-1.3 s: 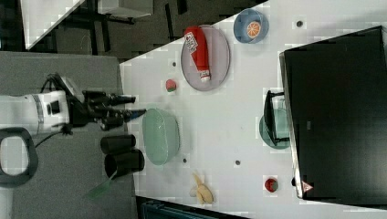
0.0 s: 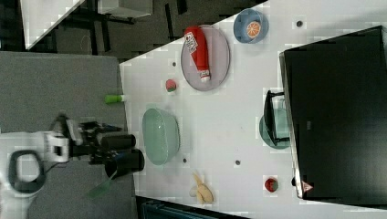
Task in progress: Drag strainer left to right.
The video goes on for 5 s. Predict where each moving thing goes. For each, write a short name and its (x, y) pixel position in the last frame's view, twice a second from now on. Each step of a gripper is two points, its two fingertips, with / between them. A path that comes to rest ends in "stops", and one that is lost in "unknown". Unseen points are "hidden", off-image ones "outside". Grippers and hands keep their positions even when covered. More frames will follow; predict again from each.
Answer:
green oval strainer: (161, 136) (161, 136) (162, 136) (168, 134) (173, 132) (184, 131) (202, 131) (217, 130) (232, 129) stops
black robot gripper: (122, 129)/(126, 153) (137, 134)/(141, 155) (153, 130)/(157, 151) (164, 126)/(167, 148) (175, 121)/(178, 145) (190, 119)/(192, 144) (211, 118)/(212, 145) (230, 115)/(231, 144) (249, 113)/(249, 144) (224, 112)/(229, 140) (178, 114)/(189, 140)

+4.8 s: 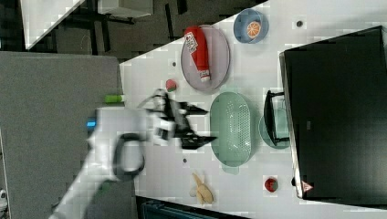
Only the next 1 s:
black robot gripper: (209, 112)/(217, 138) (134, 117)/(149, 144) (123, 129)/(137, 160)

